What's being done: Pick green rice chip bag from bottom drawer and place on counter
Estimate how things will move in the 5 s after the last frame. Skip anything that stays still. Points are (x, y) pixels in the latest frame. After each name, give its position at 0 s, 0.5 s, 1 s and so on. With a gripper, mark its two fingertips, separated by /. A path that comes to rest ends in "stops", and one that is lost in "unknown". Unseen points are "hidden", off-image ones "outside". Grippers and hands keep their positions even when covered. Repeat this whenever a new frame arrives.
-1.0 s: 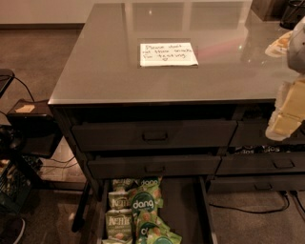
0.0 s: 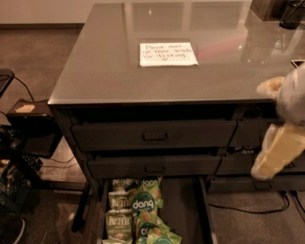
robot gripper: (258, 90)/(255, 176) (236, 132)/(229, 211) (223, 152)/(214, 226) (216, 163)/(206, 232) (213, 171)/(203, 237) (203, 179)/(195, 240) (193, 189)/(184, 242) (187, 194)/(181, 242) (185, 198)/(180, 242) (184, 202)/(180, 242) (180, 209)/(177, 242)

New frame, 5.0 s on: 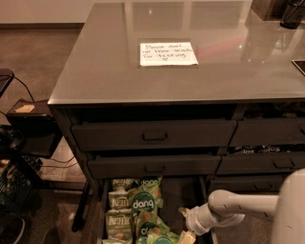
green rice chip bag: (163, 242) (163, 242) (163, 242) (163, 242) (163, 242) (163, 242) (158, 242) (153, 242) (152, 242) (158, 241) (163, 235)
robot gripper: (180, 209)/(177, 242) (178, 216)/(176, 242) (177, 220)/(177, 242) (177, 222)/(177, 242) (175, 225)/(175, 242) (172, 229)/(173, 242) (166, 234)/(167, 242) (162, 237)/(163, 242) (163, 237)/(163, 242) (167, 230)/(166, 235) (168, 218)/(168, 223)

